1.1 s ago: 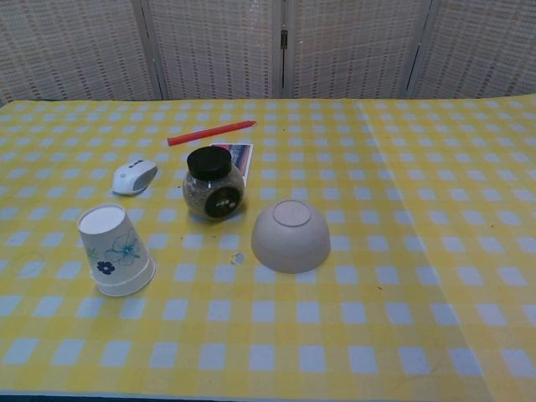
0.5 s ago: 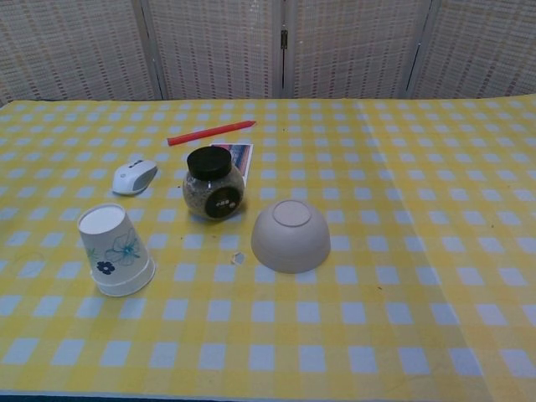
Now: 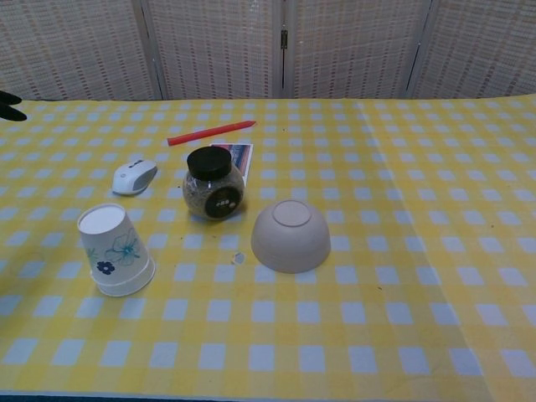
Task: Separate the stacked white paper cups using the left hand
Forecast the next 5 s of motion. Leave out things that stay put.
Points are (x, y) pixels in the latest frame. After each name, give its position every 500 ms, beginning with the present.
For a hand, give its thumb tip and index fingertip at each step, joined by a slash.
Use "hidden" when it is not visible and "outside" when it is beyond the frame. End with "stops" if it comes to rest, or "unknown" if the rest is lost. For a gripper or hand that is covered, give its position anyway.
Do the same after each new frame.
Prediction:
white paper cup with flowers: (114, 245) (114, 245) (114, 245) (114, 245) (115, 243) (119, 229) (121, 201) (110, 206) (90, 163) (44, 172) (54, 210)
white paper cup with flowers and text: (119, 257) (119, 257) (119, 257) (119, 257) (121, 255) (126, 241) (128, 213) (129, 233) stops
left robot hand: (0, 205)/(27, 118) (46, 255)/(122, 177) (93, 245)/(155, 195) (92, 243)/(148, 206) (91, 235)/(138, 207) (94, 221)/(135, 197) (94, 197)/(134, 169) (86, 203)/(126, 177) (60, 155)/(102, 126) (11, 164)/(53, 136) (30, 205)/(67, 178)

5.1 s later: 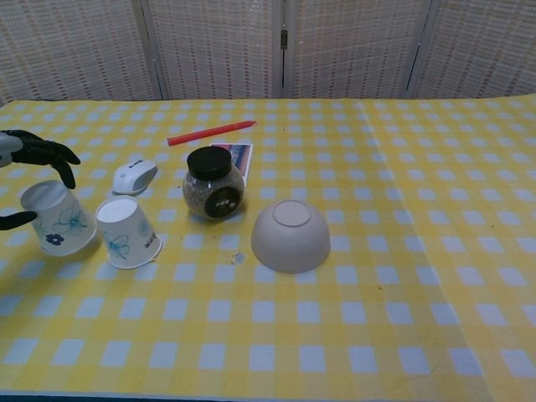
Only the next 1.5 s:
white paper cup with flowers: (59, 219) (69, 226) (73, 229) (72, 232)
left robot hand: (37, 215)/(73, 188) (50, 223)/(83, 197) (55, 225)/(89, 194) (55, 228)/(94, 178)

